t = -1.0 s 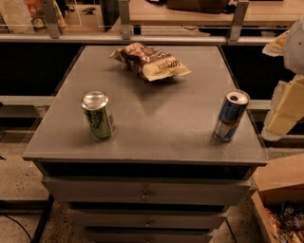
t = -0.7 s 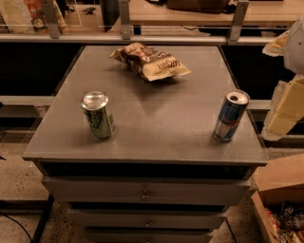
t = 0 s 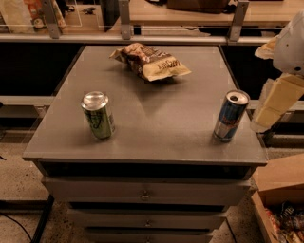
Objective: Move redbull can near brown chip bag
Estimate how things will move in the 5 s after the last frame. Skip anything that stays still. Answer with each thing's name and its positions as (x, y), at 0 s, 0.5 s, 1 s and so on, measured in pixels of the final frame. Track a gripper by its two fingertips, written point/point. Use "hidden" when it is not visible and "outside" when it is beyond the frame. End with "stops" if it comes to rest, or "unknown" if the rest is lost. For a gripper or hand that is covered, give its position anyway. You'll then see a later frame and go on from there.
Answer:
Red Bull can: (230, 116) (230, 116) (230, 116) (230, 116) (230, 114) (229, 114) (226, 112) (217, 99) (208, 86) (199, 80) (192, 78)
robot gripper: (257, 129)/(256, 54) (247, 129)/(249, 63) (239, 126)/(241, 75) (231, 121)/(233, 88) (227, 117)/(229, 97) (226, 116)/(228, 97) (223, 115)/(224, 96) (214, 100)/(216, 84) (204, 86)/(208, 72) (195, 80)/(199, 67) (189, 78)/(193, 65)

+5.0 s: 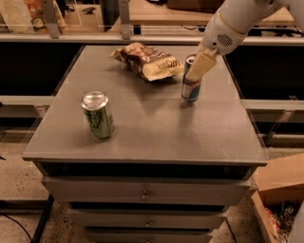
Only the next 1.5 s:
Red Bull can: (192, 78) (188, 77) (184, 77) (181, 77)
robot gripper: (189, 78)/(193, 65) (184, 77)/(189, 65) (180, 77)/(185, 65) (177, 77)/(182, 65)

